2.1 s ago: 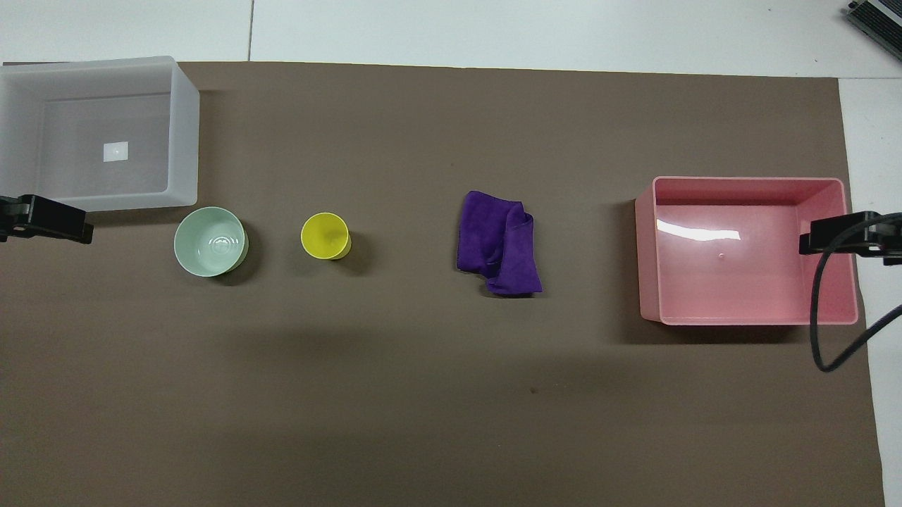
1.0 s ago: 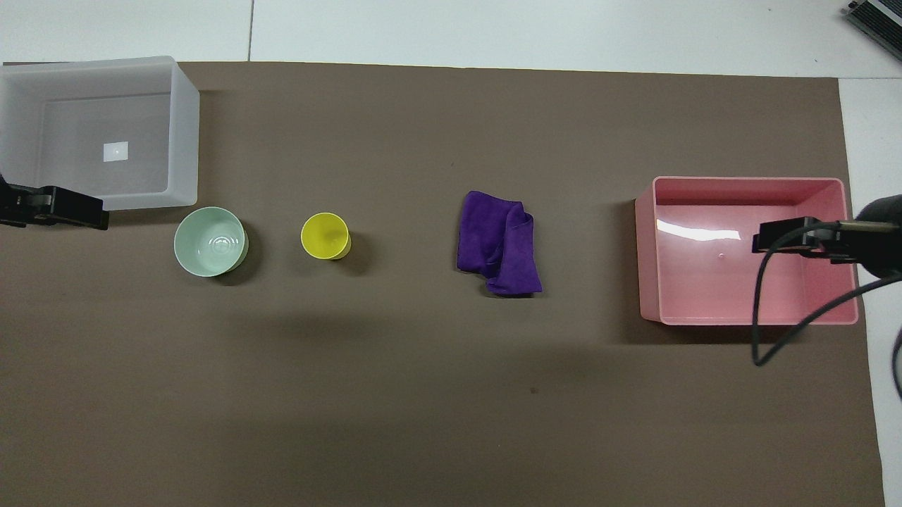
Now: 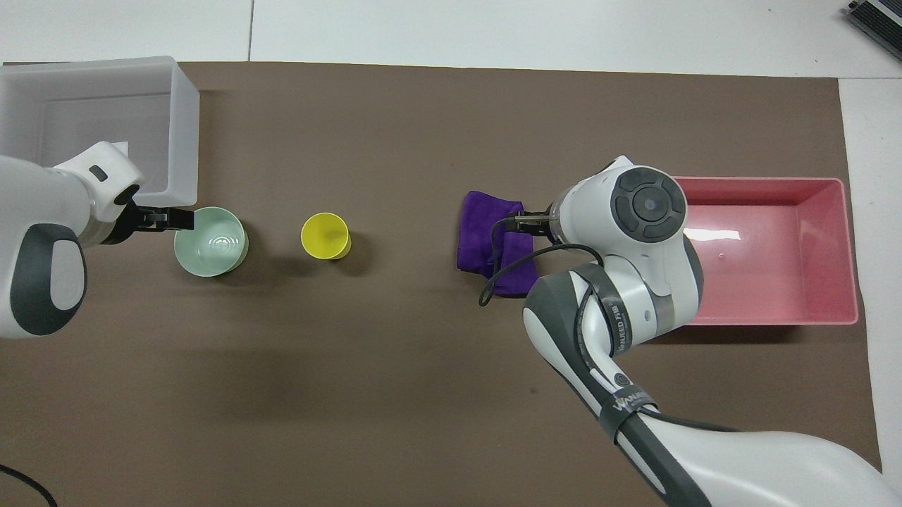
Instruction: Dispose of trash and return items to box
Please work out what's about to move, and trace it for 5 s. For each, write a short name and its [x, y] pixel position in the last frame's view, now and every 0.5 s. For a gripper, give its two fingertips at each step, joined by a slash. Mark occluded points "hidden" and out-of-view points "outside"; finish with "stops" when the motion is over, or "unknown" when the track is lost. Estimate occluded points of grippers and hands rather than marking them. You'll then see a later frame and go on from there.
pale green bowl: [210, 242] [210, 242] [213, 241] [195, 225] [137, 178] [101, 116] [120, 125] [126, 131] stops
purple cloth: [499, 244] [499, 244] [498, 244] [498, 247] [539, 249] [625, 237] [763, 228] [773, 235] [730, 244] [721, 247] [710, 250]
robot's left gripper: [184, 221]/[127, 221] [207, 230]/[156, 230] [197, 231]/[182, 231] [160, 227]/[159, 227] [87, 176]/[85, 177] [60, 120]/[58, 120] [85, 130]/[84, 130] [103, 127]/[78, 132] [133, 120]/[75, 126] [248, 177]/[191, 178] [317, 221]/[264, 216]
robot's right gripper: [573, 229]/[521, 225] [536, 245]/[488, 244] [513, 249]/[492, 249] [506, 254]/[502, 253] [531, 244]/[526, 243] [628, 230]/[622, 229] [781, 221]/[775, 221] [785, 237]/[780, 237] [733, 241]/[728, 241] [744, 228]/[709, 228] [759, 212]/[696, 206]

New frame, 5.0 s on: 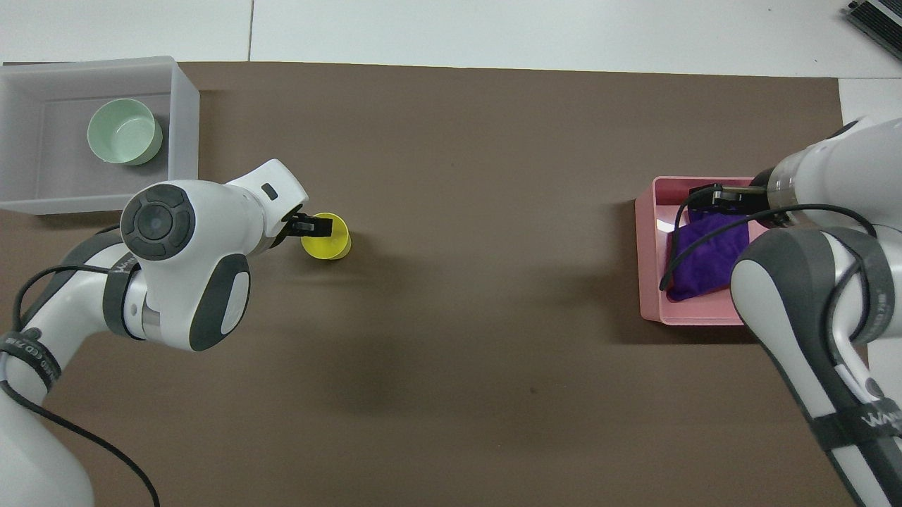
yellow cup: [326, 237] [323, 232] [283, 197] [175, 132] [96, 109] [113, 123] [117, 134] stops
robot's left gripper: [318, 223]/[266, 217] [311, 229]/[300, 228] [268, 194]/[267, 194] [128, 126]/[127, 126] [48, 107]/[46, 108] [84, 124]/[83, 125] [108, 125]/[79, 132] [127, 115]/[66, 115] [106, 172]/[34, 167] [111, 216]/[37, 207] [122, 242]/[49, 233]
robot's right gripper: [760, 212]/[697, 206] [850, 236]/[771, 225] outside/[823, 243] outside/[817, 245] outside/[816, 249] [895, 264]/[813, 255] [897, 269]/[816, 261] stops

